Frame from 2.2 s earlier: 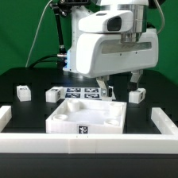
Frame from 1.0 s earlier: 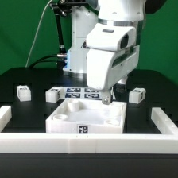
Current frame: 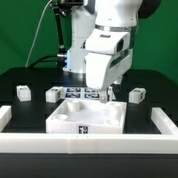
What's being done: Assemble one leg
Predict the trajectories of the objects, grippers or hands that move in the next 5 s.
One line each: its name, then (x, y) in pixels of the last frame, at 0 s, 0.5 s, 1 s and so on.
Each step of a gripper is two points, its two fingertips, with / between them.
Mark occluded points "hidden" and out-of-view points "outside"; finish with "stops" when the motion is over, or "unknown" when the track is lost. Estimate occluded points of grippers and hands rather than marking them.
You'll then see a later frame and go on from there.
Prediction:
white square tabletop: (88, 117) (88, 117) (88, 117) (88, 117) (88, 118) (91, 119) (97, 120) (106, 120) (117, 122) (127, 123) (127, 123)
gripper: (105, 101)/(115, 92) (99, 106)/(109, 96) (93, 113)/(97, 102) (91, 114)/(94, 105) (92, 110)/(93, 108) (92, 110)/(93, 109) (94, 111)/(93, 110) (97, 111)/(97, 110) (113, 113)/(113, 112) (118, 115)/(118, 114) (119, 118)/(117, 111)

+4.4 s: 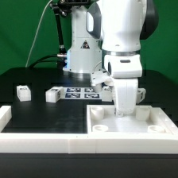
gripper: (118, 115)/(118, 114) (119, 117)/(117, 112) (120, 120)/(116, 109) (119, 112)/(117, 102) (116, 91)/(116, 84) (112, 92)/(120, 85) (108, 92)/(129, 88) (108, 91)/(132, 90) (116, 90)/(138, 91) (116, 89)/(138, 91) (123, 85)/(144, 87)

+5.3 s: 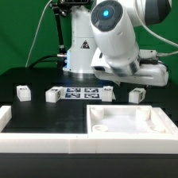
white table leg with tags: (137, 96) (137, 96) (137, 96) (137, 96) (137, 96) (136, 91) (137, 77) (135, 80) (133, 79) stops
gripper: (124, 86)/(146, 88) (124, 87)/(145, 89) (129, 91)/(150, 93) (130, 92)/(151, 95) (135, 93)/(145, 94) (135, 93)/(145, 94) (135, 71)/(145, 71) (134, 78)/(144, 78) (125, 77)/(136, 77) (128, 78)/(139, 77) (129, 76)/(140, 75)

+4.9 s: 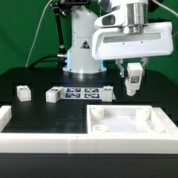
white square tabletop: (127, 123) (127, 123) (127, 123) (127, 123) (127, 123) (127, 123) (125, 123) (123, 122) stops
white table leg with tags: (133, 79) (135, 78) (143, 80) (150, 82) (156, 90) (163, 102) (159, 109) (152, 111) stops
gripper: (128, 76)/(139, 75) (129, 76)/(140, 75) (137, 78)/(148, 77) (144, 80)/(156, 79) (148, 85)/(161, 84) (153, 100)/(166, 98) (150, 108)/(163, 106) (143, 110)/(156, 109) (138, 110)/(157, 108) (133, 111)/(161, 108) (135, 103)/(165, 100)

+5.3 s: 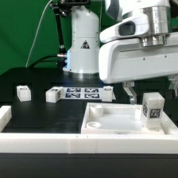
white square tabletop: (122, 121) (122, 121) (122, 121) (124, 122) (126, 122) stops
white table leg with tags: (152, 112) (152, 112) (152, 112) (154, 112) (156, 112) (156, 113) (157, 114) stops
gripper: (138, 103)/(168, 99) (140, 104)/(169, 96) (134, 107)/(165, 101) (143, 105)/(157, 103) (148, 104)/(163, 103) (148, 103)/(162, 105) (150, 102)/(160, 106) (145, 101)/(170, 108) (141, 104)/(176, 106) (143, 106)/(174, 102) (150, 105)/(165, 102)

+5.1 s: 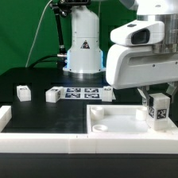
gripper: (151, 105)/(164, 103) (151, 104)/(166, 104) (152, 103)/(166, 106) (157, 103)/(165, 107) (156, 101)/(165, 109) (149, 102)/(176, 110) (146, 105)/outside (144, 107)/(176, 106) (152, 107)/(167, 107) (151, 107)/(167, 108) (153, 106)/(164, 110)

